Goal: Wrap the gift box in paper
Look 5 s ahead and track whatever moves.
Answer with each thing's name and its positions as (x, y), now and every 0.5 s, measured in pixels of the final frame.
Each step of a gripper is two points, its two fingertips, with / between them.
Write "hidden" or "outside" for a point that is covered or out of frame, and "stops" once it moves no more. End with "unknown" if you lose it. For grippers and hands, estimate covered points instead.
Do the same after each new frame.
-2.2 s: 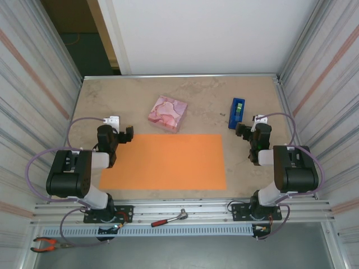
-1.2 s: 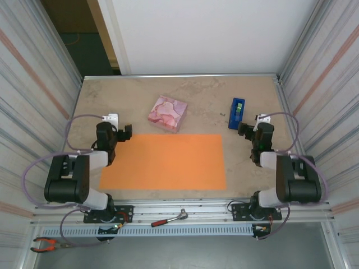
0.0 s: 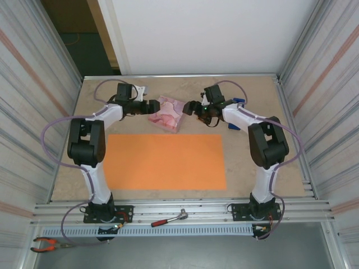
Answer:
pink marbled gift box: (168, 114) (172, 115) (174, 114) (173, 114) (169, 123) (165, 145) (166, 157) (167, 156) (169, 153) (173, 142) (173, 142)
orange wrapping paper: (163, 161) (163, 161) (163, 161) (163, 161) (163, 161) (163, 161) (163, 161) (164, 160) (167, 158) (171, 147) (171, 147)
robot's left gripper: (150, 107)/(160, 107) (159, 111)/(168, 110) (156, 112)/(165, 110) (161, 113)/(167, 112) (155, 119)/(162, 117) (148, 151)/(157, 149) (149, 156)/(159, 154) (140, 144)/(147, 140) (143, 145)/(149, 141) (144, 131)/(151, 127) (145, 127)/(154, 123)
robot's right gripper: (185, 111)/(196, 117) (180, 111)/(190, 117) (181, 112)/(191, 118) (182, 111)/(188, 115) (178, 115)/(185, 119) (172, 143)/(180, 145) (170, 153)/(185, 157) (195, 146)/(201, 149) (199, 143)/(202, 145) (200, 132)/(204, 135) (188, 128)/(198, 132)

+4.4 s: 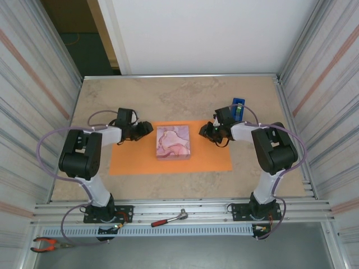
robot's left gripper: (145, 133)/(151, 129) (144, 124)/(152, 120) (153, 141)/(161, 138) (158, 143)/(166, 140) (159, 142)/(167, 139) (157, 139)/(166, 136) (158, 139)/(167, 137) (159, 139)/(168, 137) (159, 140)/(168, 138) (157, 135)/(166, 133) (156, 133)/(166, 130)
robot's right gripper: (201, 133)/(204, 135) (190, 128)/(200, 132) (186, 135)/(196, 139) (186, 135)/(195, 139) (187, 136)/(197, 141) (222, 146)/(233, 153) (224, 154)/(235, 161) (221, 158)/(233, 164) (217, 154)/(227, 159) (210, 142)/(220, 147) (218, 137)/(226, 142)

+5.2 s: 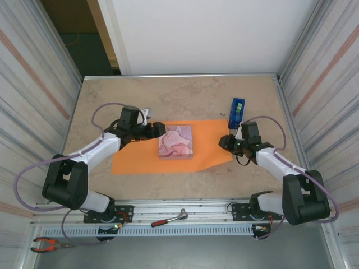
orange wrapping paper: (172, 146) (165, 145) (160, 144) (160, 144) (160, 144) (159, 144) (157, 145) (156, 145) (156, 144) stops
robot's left gripper: (157, 132)/(166, 130) (160, 126)/(169, 124) (173, 124)/(182, 122) (177, 129)/(185, 127) (182, 130)/(182, 130) (172, 133)/(172, 133) (168, 135)/(168, 135) (155, 131)/(162, 130) (157, 136)/(166, 134) (160, 137)/(166, 136) (165, 138)/(169, 138)
robot's right gripper: (220, 142)/(225, 144) (202, 140)/(202, 140) (187, 147)/(187, 147) (187, 146)/(187, 146) (181, 145)/(190, 145) (188, 132)/(197, 134) (178, 137)/(179, 137) (178, 139)/(178, 139) (178, 139)/(178, 139) (178, 139)/(178, 139) (188, 132)/(188, 133)

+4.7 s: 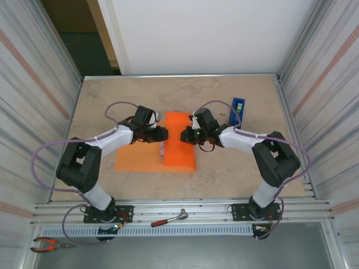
robot's left gripper: (162, 137)/(167, 136) (165, 138)/(170, 138) (165, 138)/(169, 138) (165, 138)/(170, 137) (161, 133)/(169, 131) (165, 139)/(172, 138) (165, 139)/(172, 138) (165, 139)/(172, 138) (155, 137)/(163, 135) (121, 144)/(129, 139) (122, 147)/(131, 142)
robot's right gripper: (181, 138)/(181, 138) (188, 133)/(189, 133) (185, 129)/(185, 129) stops

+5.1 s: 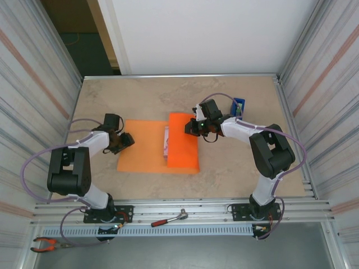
robot's left gripper: (122, 148)/(131, 143) (119, 152)/(128, 147) (132, 147)/(141, 144) (135, 129)/(144, 126) (127, 133)/(137, 129) (119, 154)/(131, 148) (136, 146)/(147, 142) (138, 121)/(149, 118) (133, 128)/(141, 124) (127, 137)/(132, 133) (126, 142)/(130, 140)

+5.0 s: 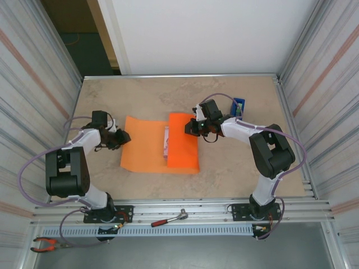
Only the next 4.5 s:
orange wrapping paper: (161, 145) (160, 143) (172, 142) (177, 142) stops
robot's left gripper: (126, 142)/(130, 140) (127, 140)/(127, 140) (151, 132)/(151, 132) (179, 136)/(179, 136) (187, 138)/(187, 138) (183, 142)/(185, 142) (185, 142)/(186, 142) (188, 142)/(188, 142) stops
robot's right gripper: (184, 131)/(184, 131) (184, 131)/(184, 131) (184, 131)/(184, 131) (184, 131)/(184, 131) (184, 131)/(184, 131) (183, 131)/(183, 131) (183, 131)/(183, 131) (183, 131)/(183, 131) (183, 131)/(183, 131) (189, 117)/(199, 122)

